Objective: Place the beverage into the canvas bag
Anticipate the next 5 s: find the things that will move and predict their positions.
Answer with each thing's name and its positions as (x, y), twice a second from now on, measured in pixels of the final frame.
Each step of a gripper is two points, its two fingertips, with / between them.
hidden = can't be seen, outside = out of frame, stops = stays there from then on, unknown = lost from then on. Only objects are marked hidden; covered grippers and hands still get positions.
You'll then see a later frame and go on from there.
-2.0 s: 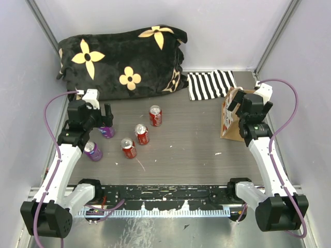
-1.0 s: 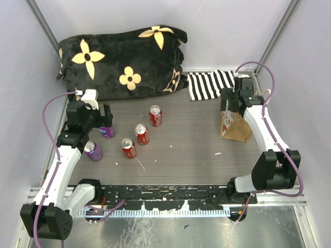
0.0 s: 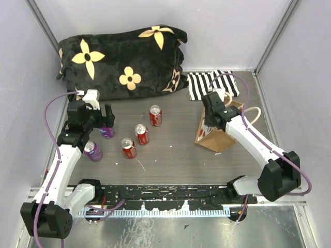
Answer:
brown canvas bag: (219, 126) (195, 134) (186, 134) (183, 132) (183, 136) (182, 136) (181, 135) (179, 135) (176, 136) (181, 134) (174, 135)
robot's left gripper: (96, 115)/(114, 116) (98, 118)/(115, 119) (97, 120)/(115, 121) (97, 120)/(115, 122) (97, 121)/(115, 123) (97, 121)/(115, 123) (98, 121)/(115, 124) stops
robot's right gripper: (210, 122)/(212, 122) (183, 133)/(185, 133) (174, 136)/(176, 136) (172, 135)/(174, 134) (172, 141)/(174, 141) (166, 142)/(177, 140) (156, 133)/(172, 130) (159, 133)/(177, 129) (160, 136)/(178, 132) (158, 131)/(178, 127) (159, 138)/(178, 134)

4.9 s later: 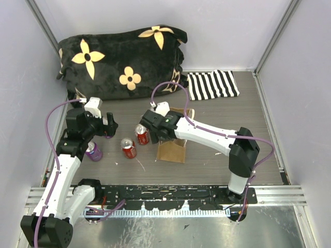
brown canvas bag: (174, 135) (174, 135) (174, 135) (174, 135) (175, 136) (183, 139) (186, 141) (185, 141) (183, 139) stops
robot's left gripper: (100, 121)/(117, 124) (100, 121)/(117, 124) (101, 121)/(118, 124) (108, 107)/(124, 110) (115, 110)/(130, 114) (116, 111)/(132, 116) (119, 112)/(134, 117) (122, 113)/(136, 118) (123, 113)/(138, 118) (132, 106)/(146, 112) (148, 105)/(160, 113)
robot's right gripper: (159, 138)/(178, 134) (157, 136)/(176, 132) (153, 127)/(173, 123) (176, 98)/(196, 100) (190, 123)/(203, 124) (198, 128)/(200, 128) (198, 134)/(200, 135) (197, 131)/(199, 131) (194, 127)/(196, 127) (189, 125)/(208, 126) (197, 124)/(218, 127)

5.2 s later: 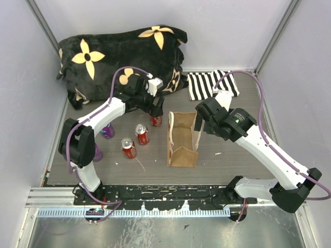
red cola can: (155, 116) (155, 116) (154, 118) (159, 99) (176, 89) (185, 106) (186, 116) (186, 120) (185, 123) (187, 125) (187, 128)
robot's left gripper: (151, 105)/(163, 114) (153, 108)/(163, 117) (152, 109)/(160, 116) (154, 90)/(162, 98) (172, 73)/(181, 82) (183, 101)/(191, 110) (184, 104)/(191, 113) (184, 111)/(191, 120) (184, 113)/(191, 122) (186, 115)/(193, 123) (184, 120)/(191, 128)
robot's right gripper: (200, 125)/(221, 128) (205, 126)/(226, 130) (206, 126)/(227, 131) (206, 126)/(227, 131) (210, 125)/(231, 131) (217, 128)/(238, 136) (218, 130)/(239, 138) (218, 130)/(240, 138) (219, 132)/(241, 140) stops

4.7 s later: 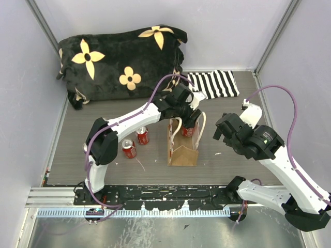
red cola can: (142, 134) (142, 134) (142, 134) (142, 134) (142, 134) (142, 134) (142, 134) (142, 134) (142, 134) (142, 135) (151, 107)
robot's left gripper: (186, 117)/(193, 125) (184, 119)/(192, 127) (185, 117)/(193, 125) (185, 116)/(194, 126) (183, 109)/(195, 121) (170, 98)/(184, 110) (130, 102)/(145, 111) (134, 123)/(146, 133) (137, 124)/(148, 134) (137, 128)/(146, 137) (142, 111)/(150, 119)
robot's right gripper: (220, 133)/(242, 141) (221, 133)/(243, 142) (222, 134)/(244, 143) (222, 134)/(243, 143) (220, 135)/(242, 143) (219, 135)/(240, 143) (216, 135)/(237, 143) (212, 134)/(233, 141) (216, 136)/(236, 144) stops

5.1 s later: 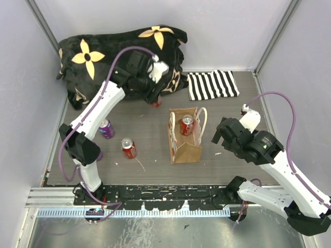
brown canvas bag: (185, 135) (185, 135) (185, 135) (185, 135) (184, 135) (181, 134) (179, 134) (178, 133) stops
red cola can: (154, 99) (185, 88) (181, 109) (176, 118) (174, 121) (173, 124) stops
robot's left gripper: (147, 92)/(156, 100) (175, 79)/(184, 89) (176, 105)/(183, 114) (168, 109)/(175, 119) (168, 111)/(174, 122) (168, 116)/(174, 126) (169, 118)/(175, 128) (170, 118)/(176, 127) (170, 119)/(176, 129) (170, 113)/(178, 127) (171, 106)/(181, 120)
robot's right gripper: (217, 137)/(238, 145) (218, 136)/(239, 145) (221, 139)/(241, 148) (222, 140)/(242, 150) (222, 140)/(242, 150) (223, 141)/(243, 151) (225, 143)/(245, 153) (225, 143)/(245, 153) (224, 143)/(245, 153) (224, 143)/(245, 153) (222, 142)/(242, 152)

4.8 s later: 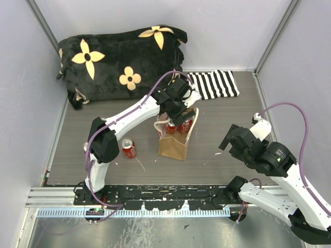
robot's left gripper: (170, 108)/(180, 123) (172, 103)/(178, 112) (168, 111)/(172, 118) (168, 112)/(171, 118) (168, 110)/(172, 116) (167, 107)/(173, 116) (166, 104)/(173, 113) (161, 88)/(171, 97) (122, 107)/(135, 117) (122, 134)/(132, 146) (122, 139)/(132, 151)
robot's right gripper: (223, 142)/(243, 152) (221, 141)/(241, 151) (221, 141)/(241, 151) (220, 142)/(241, 151) (221, 142)/(241, 152) (221, 142)/(241, 152) (219, 141)/(239, 151) (216, 140)/(237, 149) (211, 138)/(232, 146) (207, 137)/(227, 144) (207, 139)/(227, 146)

